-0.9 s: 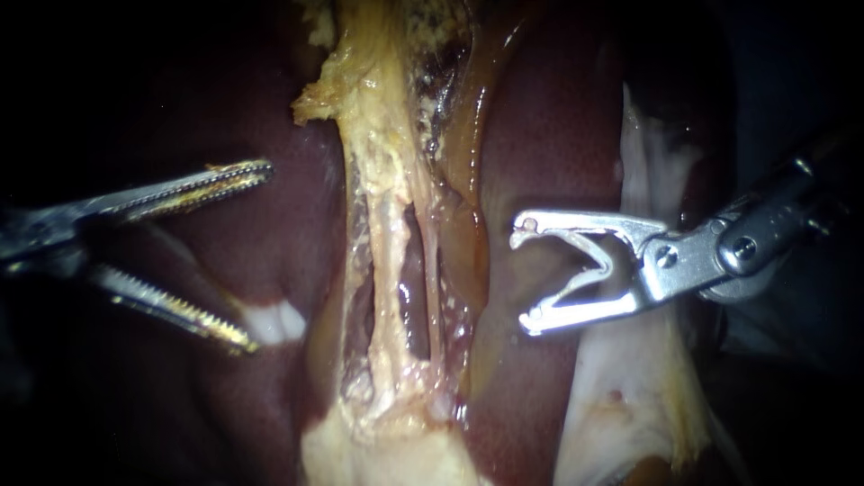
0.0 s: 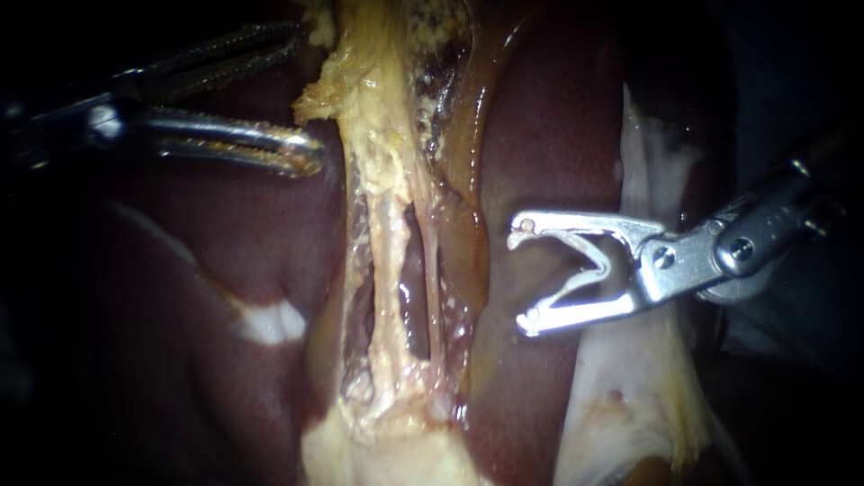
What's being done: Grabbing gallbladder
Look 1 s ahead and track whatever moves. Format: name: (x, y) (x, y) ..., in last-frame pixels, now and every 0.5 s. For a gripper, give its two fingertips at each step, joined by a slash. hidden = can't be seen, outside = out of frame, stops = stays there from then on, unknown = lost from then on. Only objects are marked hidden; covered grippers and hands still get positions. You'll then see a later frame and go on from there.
left gripper: (305, 32)/(321, 159) (325, 40)/(352, 121) (354, 68)/(374, 96)

